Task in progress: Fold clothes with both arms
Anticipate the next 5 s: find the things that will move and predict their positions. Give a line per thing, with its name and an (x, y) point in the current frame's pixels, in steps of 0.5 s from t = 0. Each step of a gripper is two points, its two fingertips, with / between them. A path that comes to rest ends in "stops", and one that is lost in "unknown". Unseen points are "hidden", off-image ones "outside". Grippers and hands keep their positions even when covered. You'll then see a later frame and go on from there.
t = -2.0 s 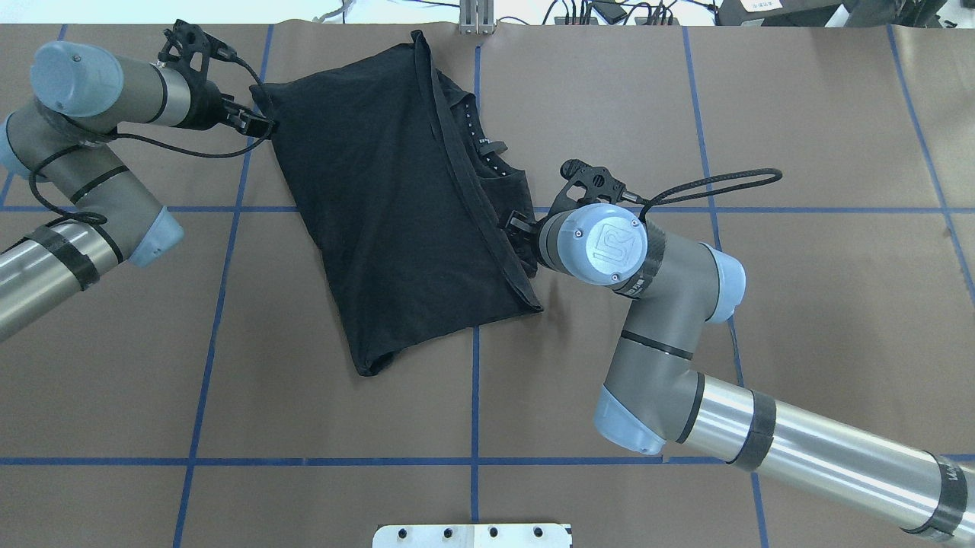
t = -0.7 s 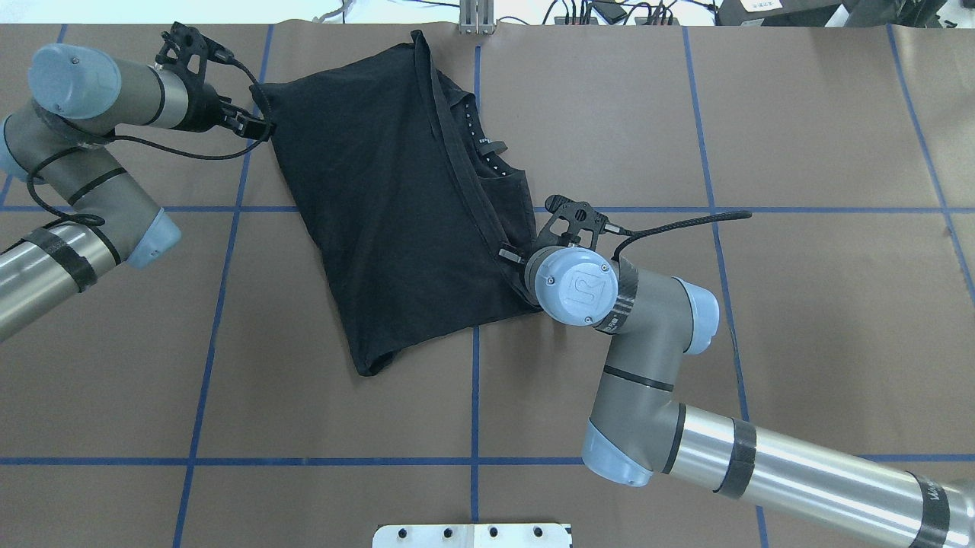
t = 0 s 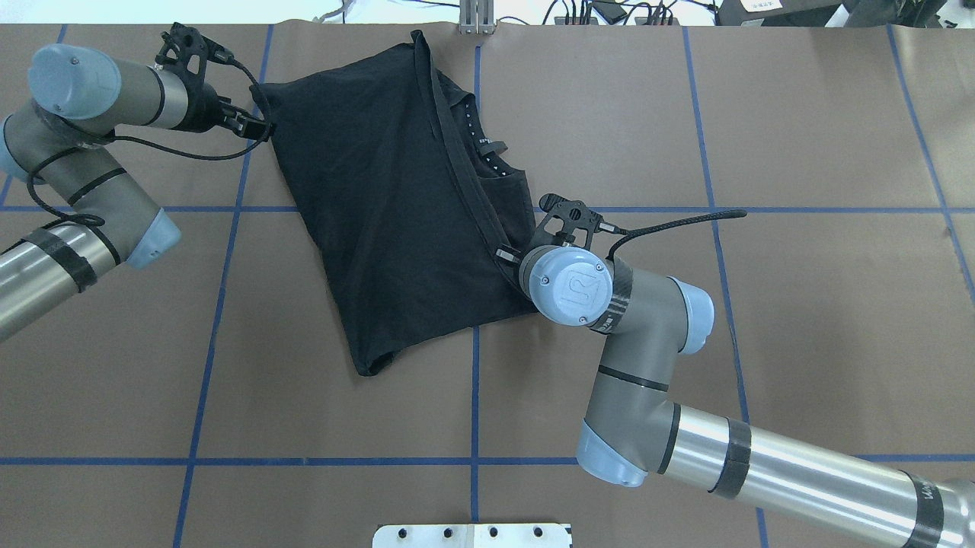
black T-shirt: (402, 204) (402, 204) (409, 232) (412, 243) stops
robot's right gripper: (526, 264)/(528, 265) (523, 265)/(524, 265) (512, 322)/(513, 322) (509, 334)/(511, 334) (499, 292)/(547, 302) (468, 253)/(525, 262) (472, 252)/(525, 253) (477, 255)/(529, 251) (464, 249)/(516, 246) (469, 252)/(516, 249) (482, 254)/(512, 250)

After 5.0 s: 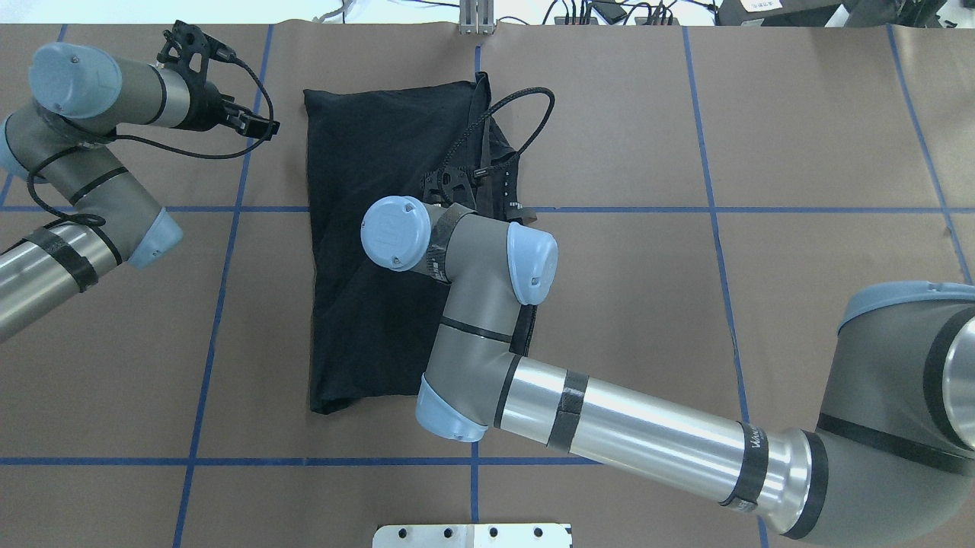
black T-shirt: (413, 245) (413, 245) (413, 245) (413, 245) (413, 245) (413, 245) (413, 245) (413, 245) (419, 247) (434, 253) (434, 253)
robot's right gripper: (481, 254)/(512, 250) (517, 253)/(547, 245) (547, 261)/(580, 252) (496, 273)/(535, 265) (475, 331)/(511, 324) (478, 364)/(512, 355) (489, 376)/(517, 368) (507, 370)/(516, 366) (529, 355)/(530, 355) (567, 378)/(573, 376) (532, 345)/(579, 336)

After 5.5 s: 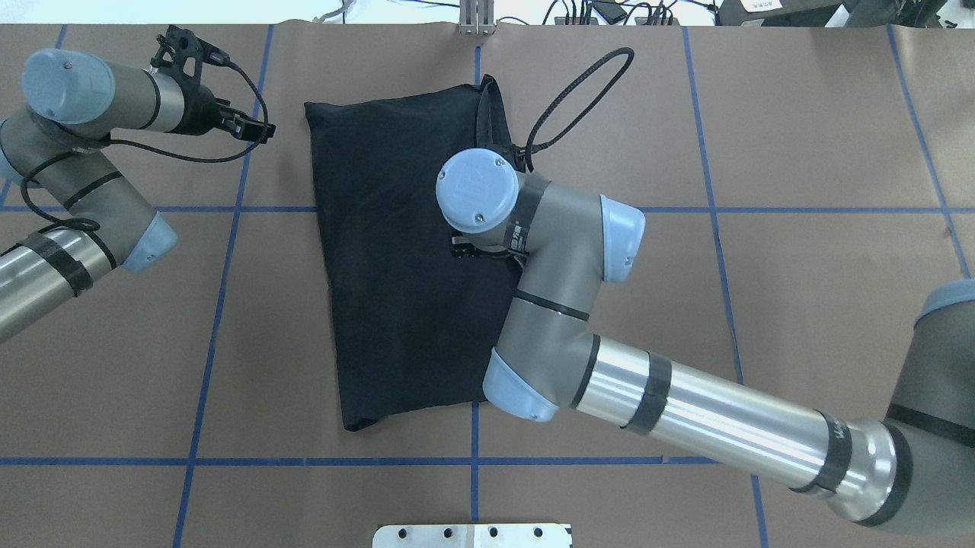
robot's left gripper: (231, 108)/(273, 131) (231, 108)/(273, 131) (231, 108)/(272, 131) (231, 109)/(273, 132) (232, 109)/(273, 132) (232, 109)/(273, 132) (232, 109)/(273, 132) (234, 108)/(275, 131) (247, 124)/(291, 138) (270, 228)/(313, 233) (293, 361)/(337, 360)
robot's right gripper: (483, 256)/(539, 247) (478, 206)/(530, 198) (491, 208)/(542, 199) (482, 208)/(533, 200) (482, 217)/(533, 209) (490, 219)/(540, 208) (516, 205)/(566, 191) (571, 196)/(622, 181) (558, 188)/(616, 178) (584, 229)/(645, 227) (588, 243)/(649, 244)

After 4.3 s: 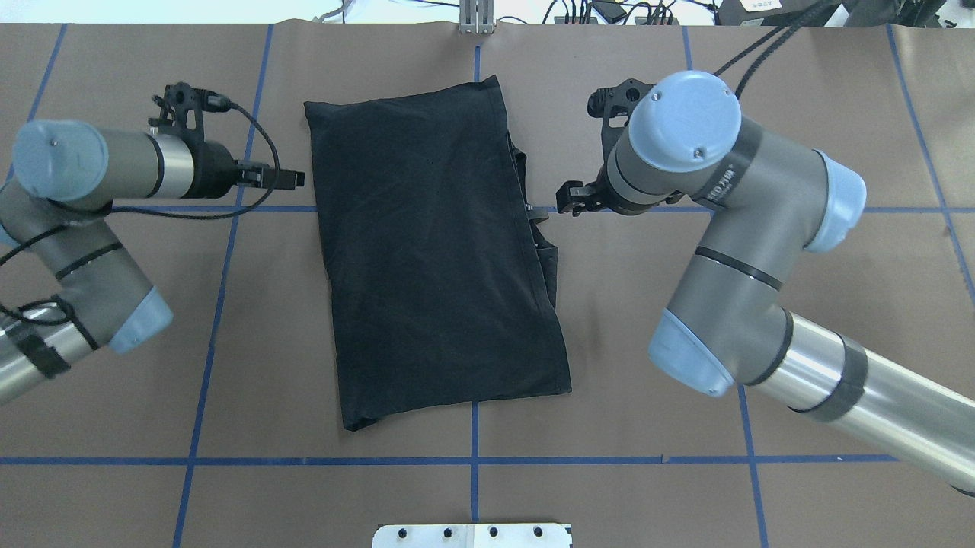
robot's left gripper: (259, 171)/(303, 180) (281, 298)/(324, 300) (307, 402)/(350, 396) (344, 412)/(383, 400) (348, 412)/(384, 400) (360, 406)/(376, 401) (367, 403)/(368, 403) stops
robot's right gripper: (576, 209)/(637, 204) (587, 240)/(648, 240) (588, 244)/(648, 244) (588, 243)/(648, 244) (588, 243)/(648, 244) (588, 243)/(648, 244) (579, 257)/(638, 261) (543, 291)/(599, 305) (519, 298)/(570, 314) (520, 308)/(563, 321) (523, 310)/(559, 321)

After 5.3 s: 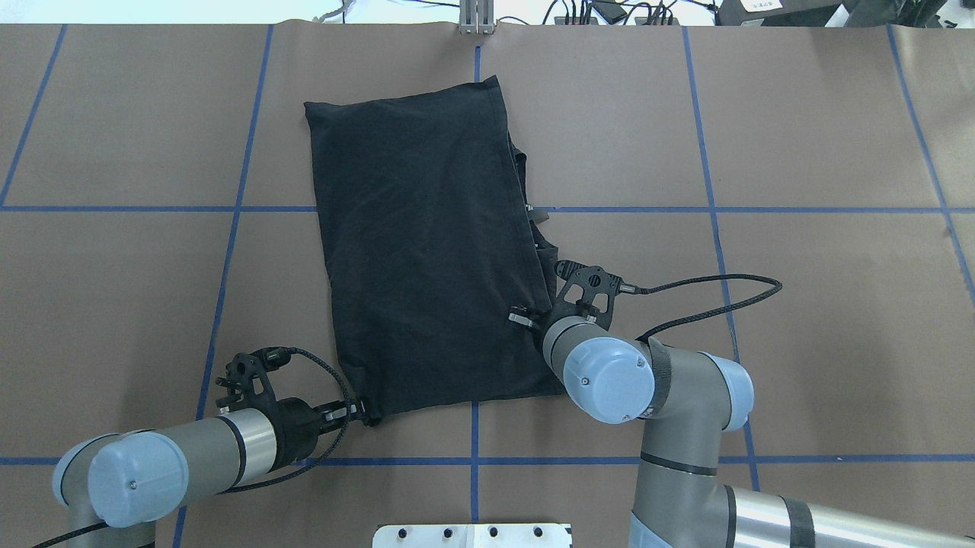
black T-shirt: (434, 253) (434, 253) (435, 254) (442, 259) (456, 268) (470, 276) (479, 276) (477, 258) (474, 240) stops
robot's left gripper: (369, 404)/(370, 403) (369, 403)/(370, 403) (369, 404)/(370, 404) (371, 409)/(372, 409) (364, 424)/(365, 424) (376, 393)/(377, 393) (394, 306)/(396, 306) (385, 211)/(386, 211) (379, 175)/(381, 175) (382, 173)/(383, 173) (387, 174)/(389, 174)
robot's right gripper: (524, 311)/(554, 320) (530, 313)/(546, 318) (537, 315)/(539, 315) (536, 341)/(538, 341) (532, 408)/(534, 409) (541, 367)/(544, 368) (566, 304)/(568, 305) (563, 260)/(565, 261) (555, 227)/(557, 228) (543, 203)/(546, 204) (554, 208)/(556, 208)

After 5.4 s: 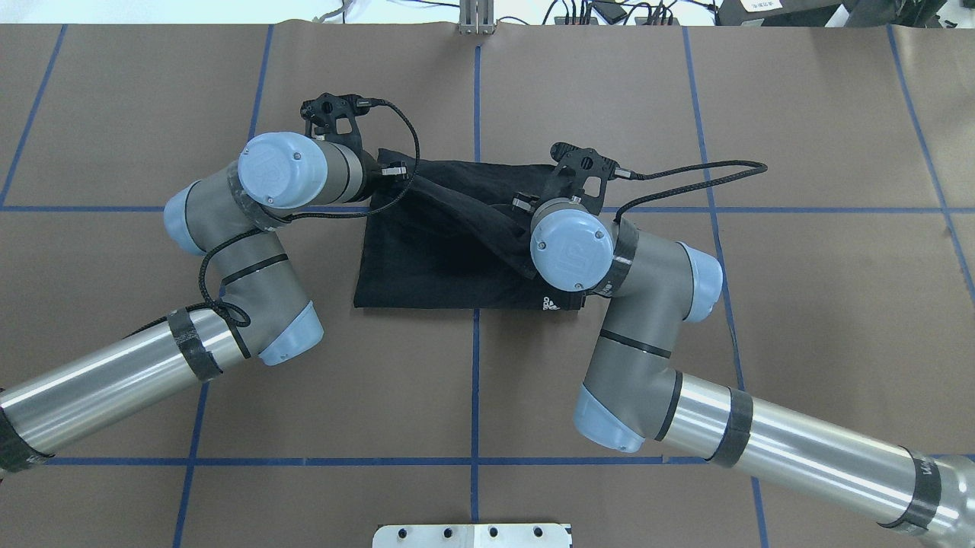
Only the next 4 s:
black T-shirt: (474, 233) (474, 233) (474, 233) (474, 233) (474, 233) (474, 233) (478, 224) (484, 214) (484, 213)
robot's left gripper: (383, 178)/(391, 177) (354, 157)/(398, 157) (287, 137)/(338, 151) (277, 138)/(327, 153) (277, 138)/(327, 153) (276, 139)/(326, 154) (274, 139)/(324, 154) stops
robot's right gripper: (548, 204)/(557, 207) (540, 166)/(581, 178) (505, 173)/(563, 188) (478, 231)/(529, 232) (464, 235)/(512, 222) (489, 214)/(518, 201) (533, 138)/(539, 136) (517, 94)/(532, 89) (480, 134)/(532, 121)

